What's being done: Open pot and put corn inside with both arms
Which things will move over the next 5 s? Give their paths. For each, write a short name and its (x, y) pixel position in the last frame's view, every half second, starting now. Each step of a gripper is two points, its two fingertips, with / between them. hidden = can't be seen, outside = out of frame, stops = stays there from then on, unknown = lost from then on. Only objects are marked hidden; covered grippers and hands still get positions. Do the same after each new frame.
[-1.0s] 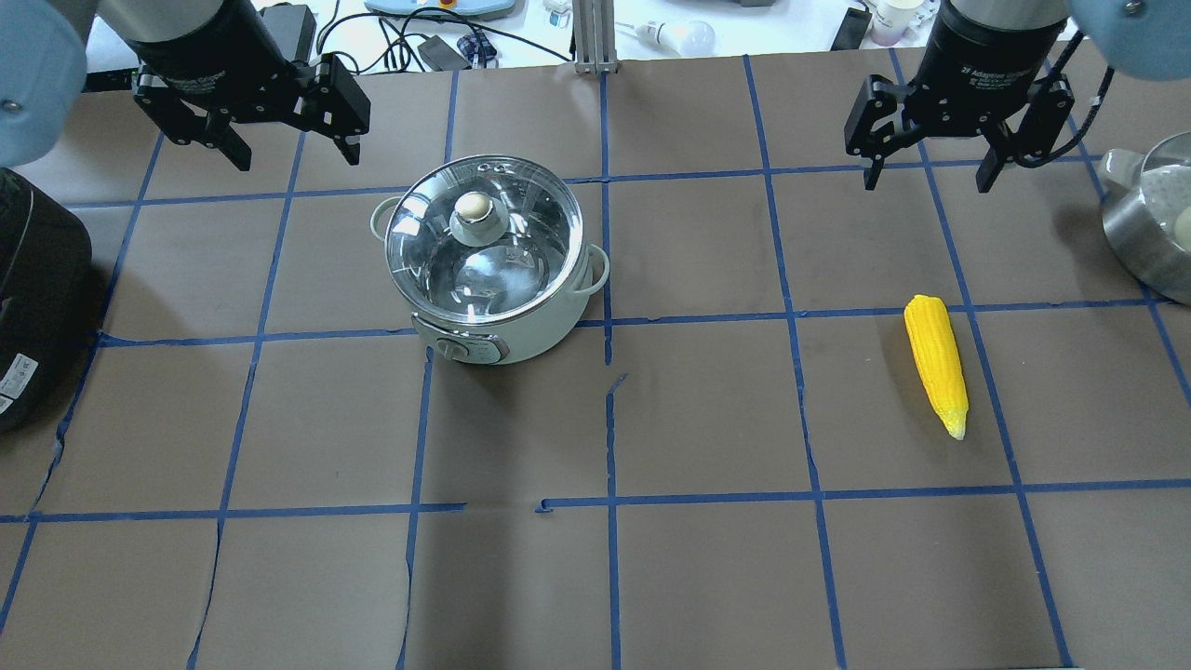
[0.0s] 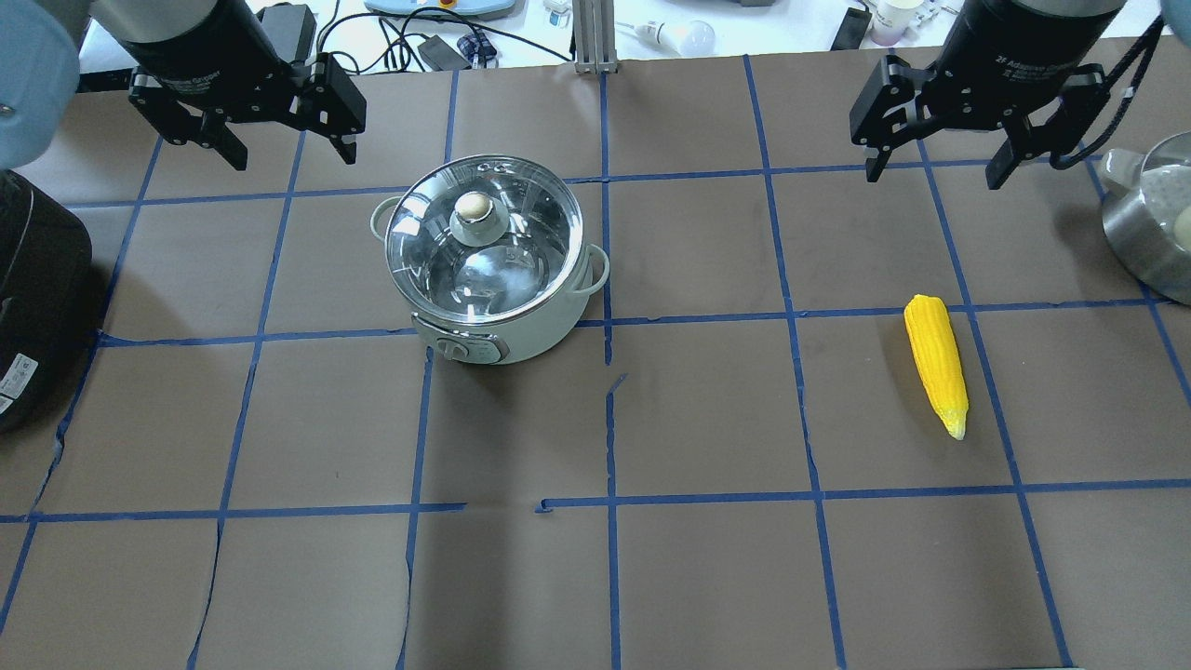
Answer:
glass pot lid: (484, 238) (484, 238) (484, 238) (484, 238) (484, 238) (484, 238) (484, 238) (484, 238) (464, 211) (354, 200) (259, 222)
yellow corn cob: (936, 363) (936, 363) (936, 363) (936, 363) (936, 363) (936, 363) (936, 363) (936, 363) (936, 363) (937, 363) (920, 325)
robot's left gripper: (249, 163)/(349, 156) (246, 162)/(347, 156) (245, 163)/(346, 157) (282, 153)/(374, 140) (401, 168)/(481, 155) (440, 197)/(514, 187) (448, 217)/(517, 212) (453, 219)/(501, 217) (449, 201)/(489, 200) (333, 161)/(376, 159) (188, 214)/(227, 211)
robot's right gripper: (874, 175)/(985, 182) (875, 173)/(986, 179) (874, 172)/(985, 178) (875, 175)/(983, 182) (867, 205)/(966, 214) (898, 230)/(990, 242) (910, 271)/(990, 277) (902, 320)/(973, 314) (894, 350)/(960, 339) (899, 364)/(961, 355) (928, 341)/(959, 337)

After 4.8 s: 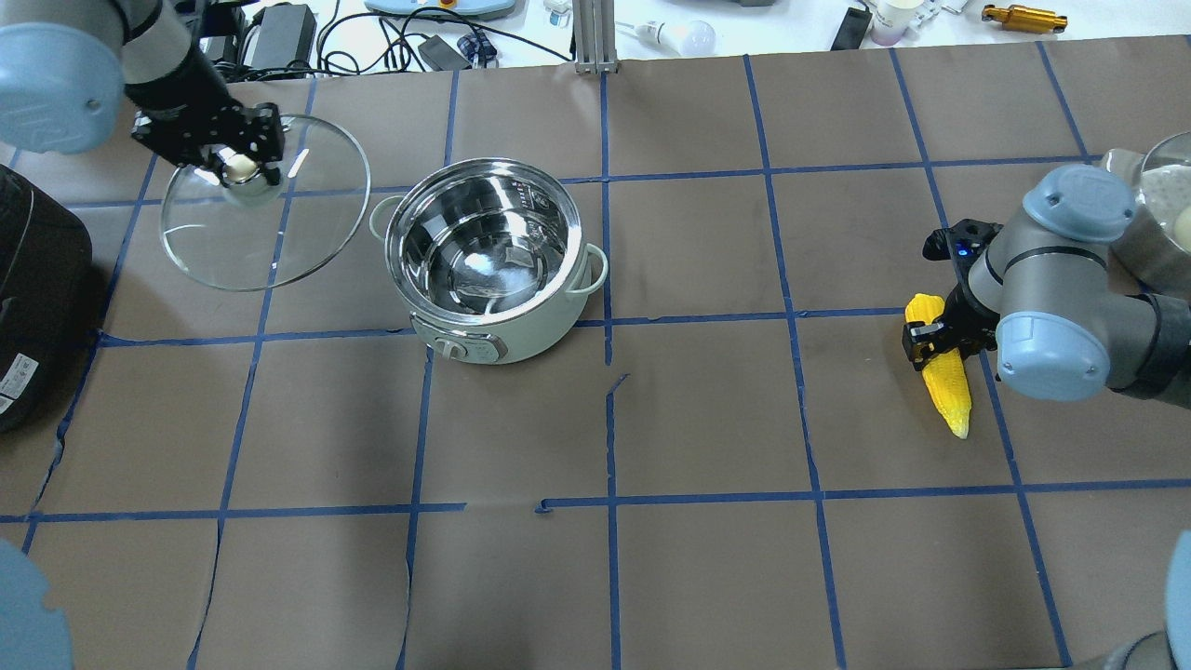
glass pot lid: (266, 201) (252, 243) (241, 283) (249, 297) (256, 307) stops
yellow corn cob: (938, 363) (902, 286) (854, 209) (717, 184) (590, 193) (508, 205) (490, 233) (473, 262) stops
robot's left gripper: (237, 180)/(278, 178) (191, 242)/(227, 240) (211, 270)/(245, 267) (223, 284)/(257, 281) (228, 293)/(261, 291) (207, 289)/(265, 285) (168, 262)/(239, 259) (136, 239)/(217, 238) (172, 250)/(265, 243) (225, 216)/(324, 210) (228, 195)/(329, 189)
robot's right gripper: (914, 363)/(956, 358) (931, 301)/(963, 298) (836, 204)/(866, 202) (663, 141)/(693, 140) (540, 163)/(569, 160) (491, 185)/(518, 180) (476, 210)/(524, 195) (485, 182)/(557, 158) (642, 94)/(724, 73) (823, 47)/(916, 28) (846, 84)/(949, 72)

